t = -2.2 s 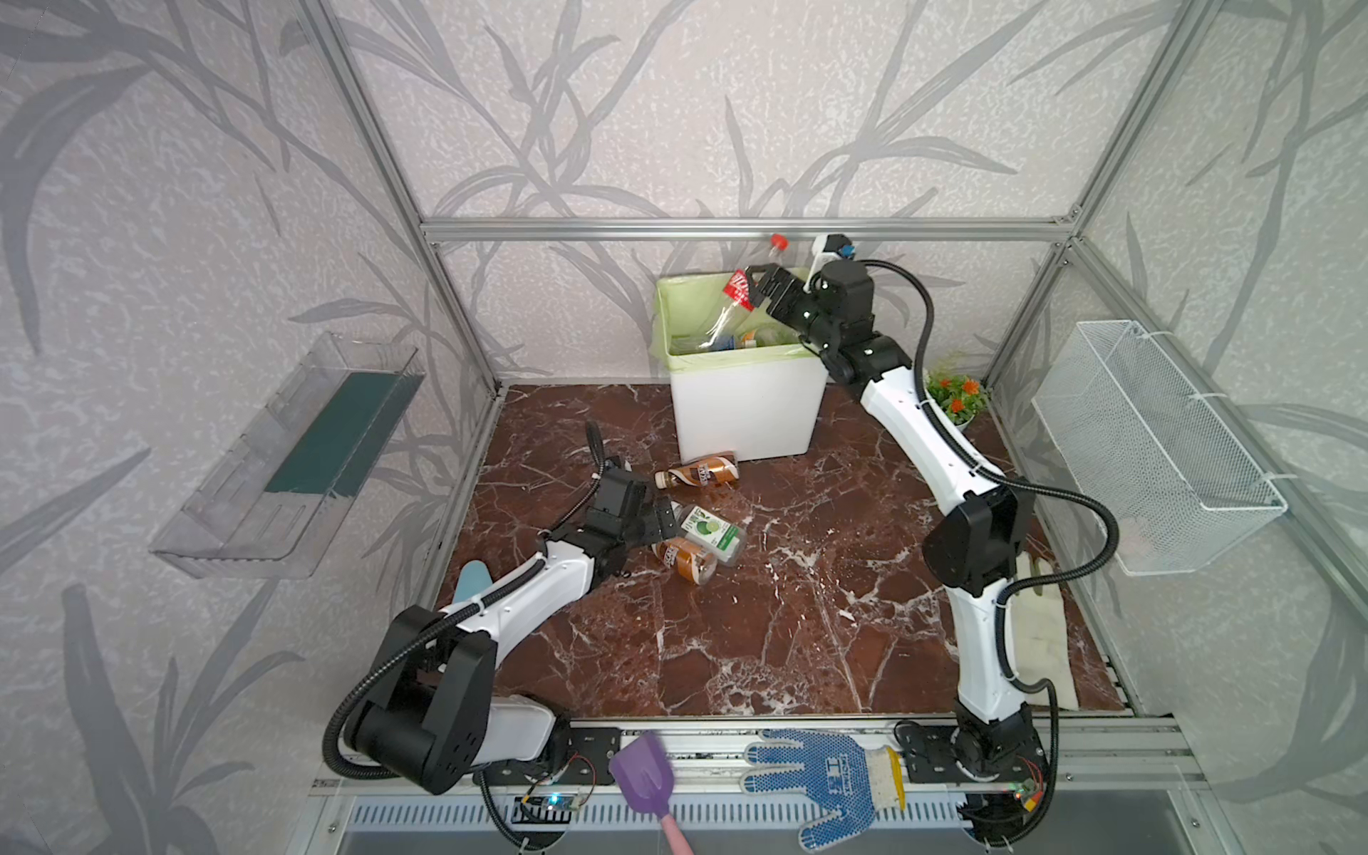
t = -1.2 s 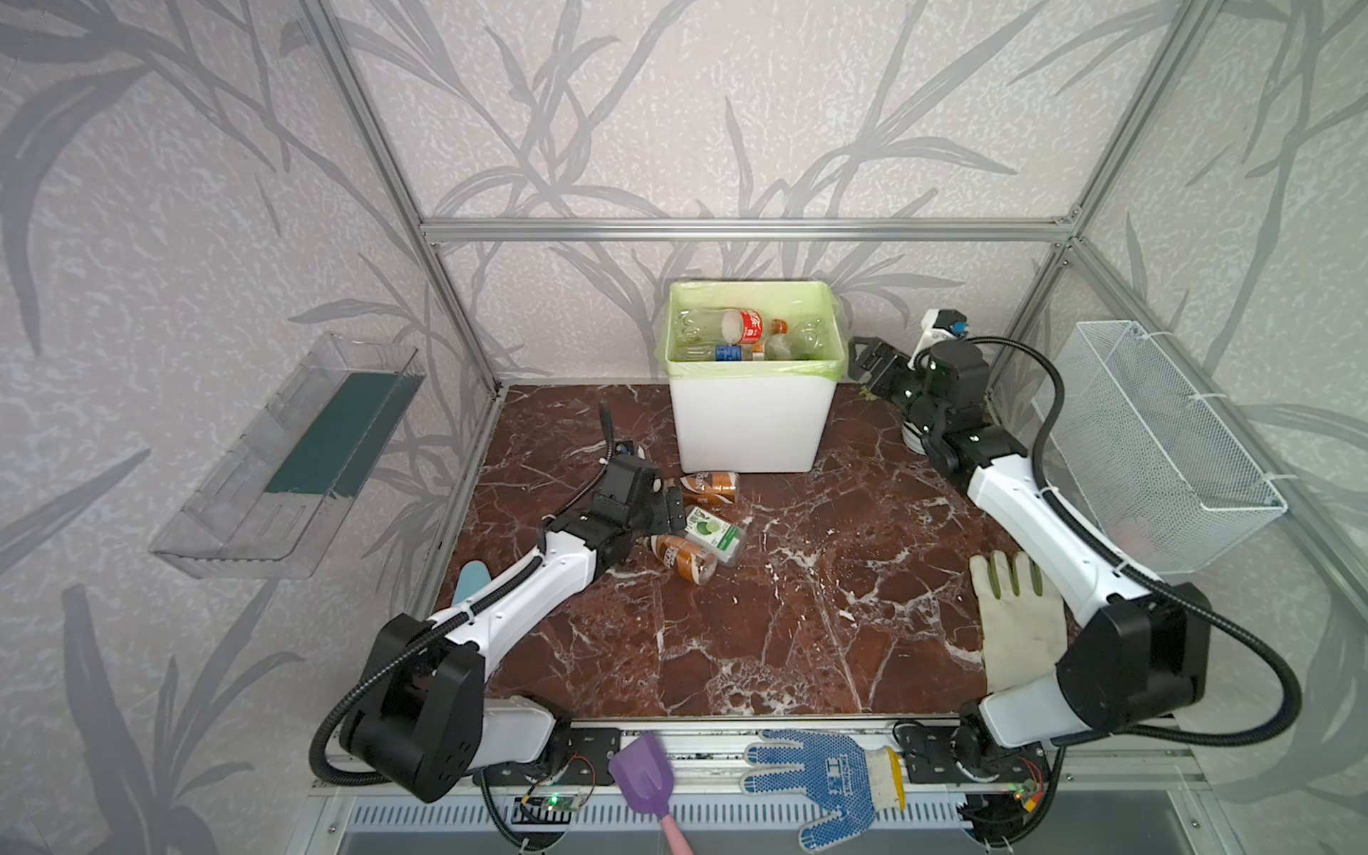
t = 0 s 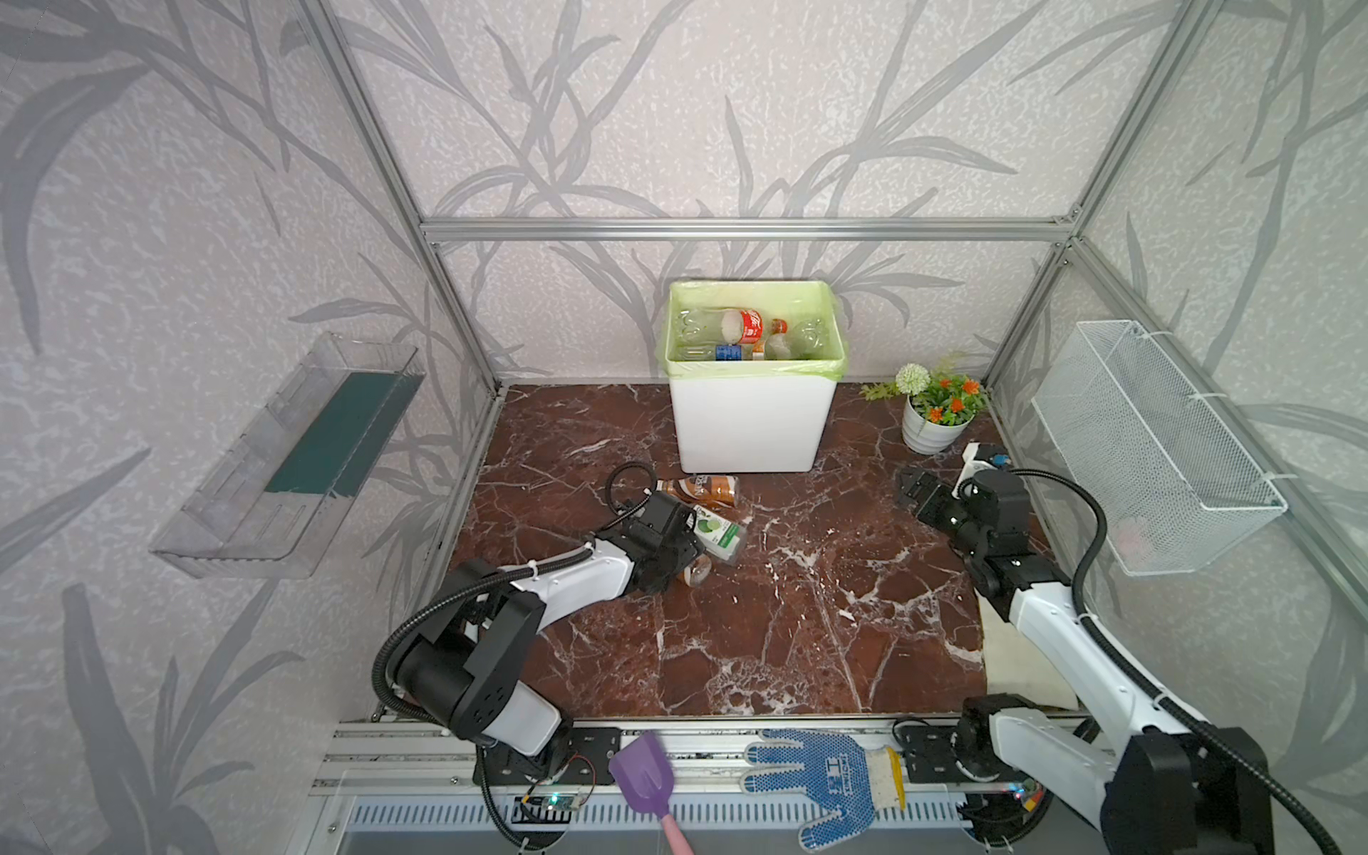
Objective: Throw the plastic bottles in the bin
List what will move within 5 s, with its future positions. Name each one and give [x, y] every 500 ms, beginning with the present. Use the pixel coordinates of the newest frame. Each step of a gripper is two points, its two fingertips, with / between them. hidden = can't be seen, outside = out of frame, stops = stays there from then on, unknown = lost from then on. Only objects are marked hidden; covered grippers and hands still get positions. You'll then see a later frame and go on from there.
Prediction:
brown drink bottle: [686, 562] [674, 555] [612, 426] hidden hidden [761, 340] stops
clear bottle with green label: [708, 530] [708, 530] [708, 530] [708, 530] [708, 530] [708, 530] [708, 530] [707, 530] [711, 532] [738, 554] [755, 566]
left gripper: [699, 545]/[680, 579] [684, 540]/[668, 570] [632, 422]/[635, 467] [687, 333]/[695, 382] [795, 325]/[791, 367] [733, 340]/[733, 386] [640, 450]/[651, 487] [585, 507]/[604, 539] [582, 518]/[601, 550] stops
right gripper: [902, 472]/[896, 500] [902, 475]/[896, 502] [902, 475]/[896, 502] [909, 474]/[902, 502] [918, 473]/[910, 503] [899, 476]/[893, 506] [809, 488]/[808, 518] [708, 516]/[720, 547] [701, 523]/[722, 549] [730, 542]/[752, 566] [742, 551]/[764, 575]

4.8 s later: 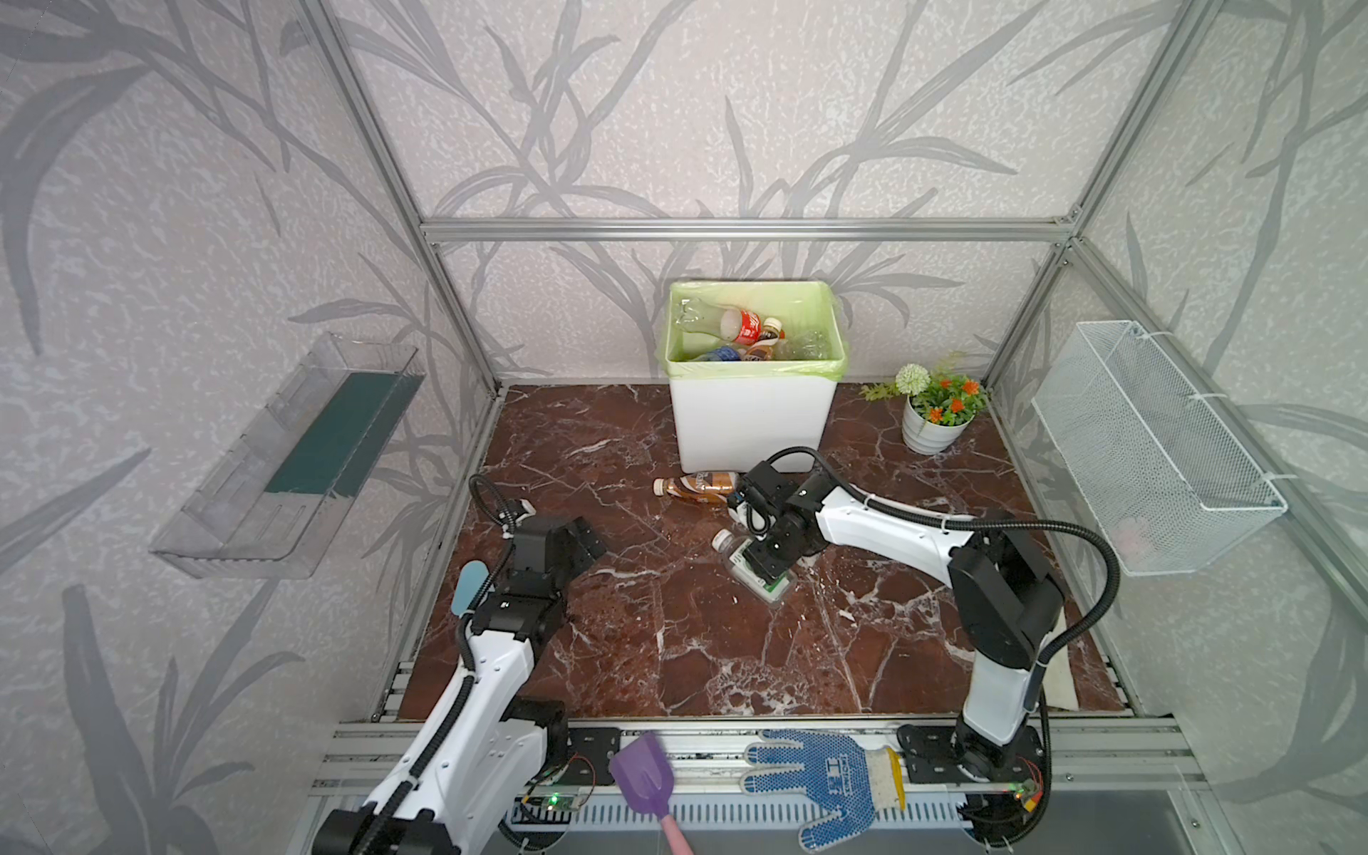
clear bottle with green label: [755, 566] [755, 566] [759, 566] [759, 566] [730, 401] [829, 227] [796, 307] [784, 335] stops
left gripper: [584, 519]/[605, 551] [586, 519]/[607, 551] [586, 522]/[605, 554] [586, 524]/[605, 556] [593, 529]/[609, 560] [605, 511]/[618, 543] [637, 501]/[643, 538] [689, 490]/[685, 527] [729, 487]/[721, 523] stops
right gripper: [748, 554]/[769, 577] [733, 547]/[757, 573] [725, 556]/[748, 577] [727, 558]/[752, 579] [721, 418]/[756, 451] [806, 248]/[825, 299] [799, 282]/[811, 326] [836, 342]/[841, 381] [901, 431]/[898, 464] [906, 461]/[902, 490] [905, 470]/[901, 498]

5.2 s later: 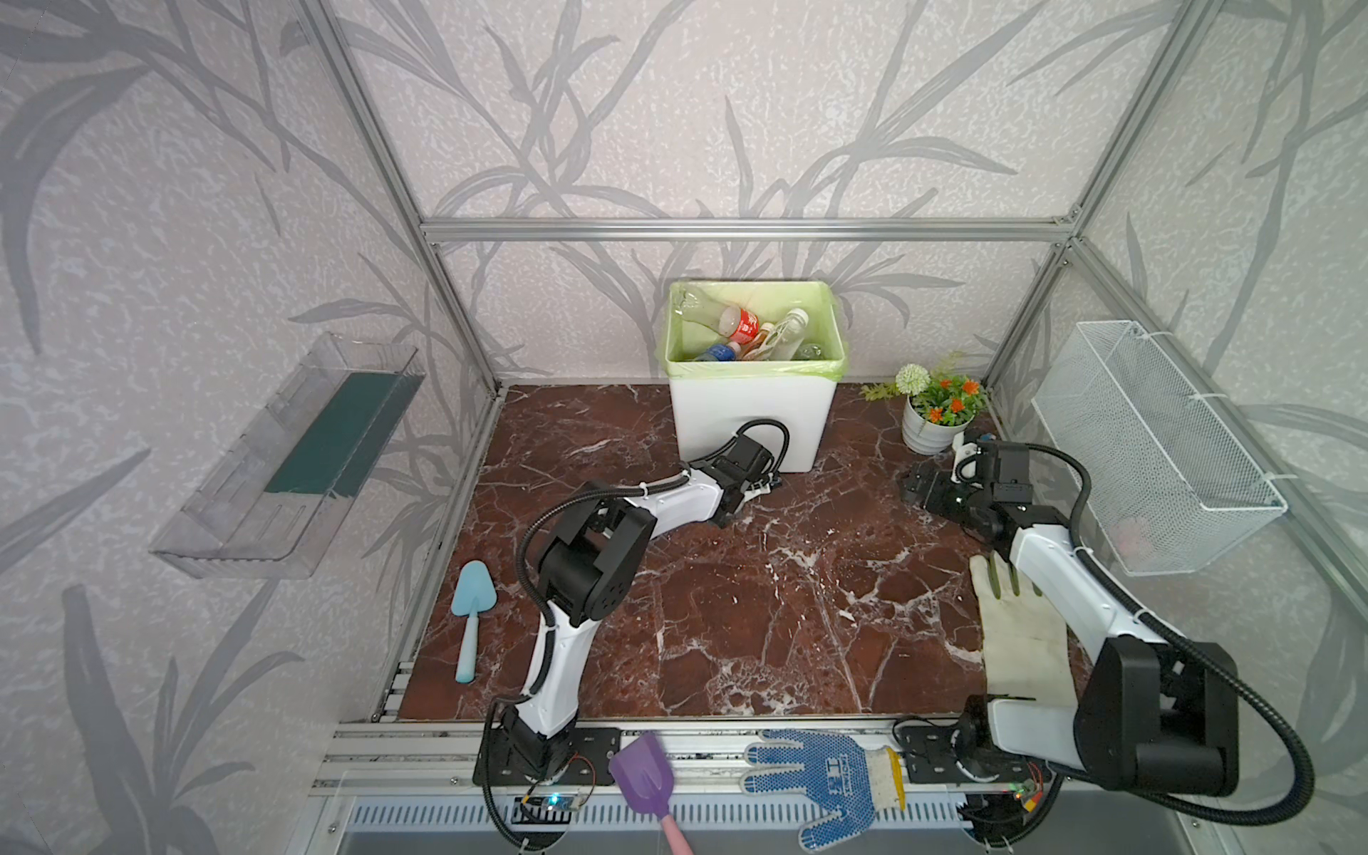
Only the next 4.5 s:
brown drink bottle: hidden hidden [650, 284] [721, 265] [742, 322] [708, 353] stops
left gripper: [735, 492]/[725, 524] [737, 479]/[729, 511] [637, 291]/[671, 312] [712, 265]/[737, 277] [736, 310]/[730, 351] [707, 371]/[701, 410] [635, 453]/[633, 489] [605, 492]/[603, 524] [594, 496]/[596, 526] [592, 494]/[596, 524]
right gripper: [904, 470]/[900, 498] [904, 470]/[900, 498] [904, 470]/[900, 498] [908, 468]/[903, 495] [912, 468]/[908, 496] [905, 484]/[904, 514] [885, 510]/[888, 544] [872, 505]/[876, 539] stops

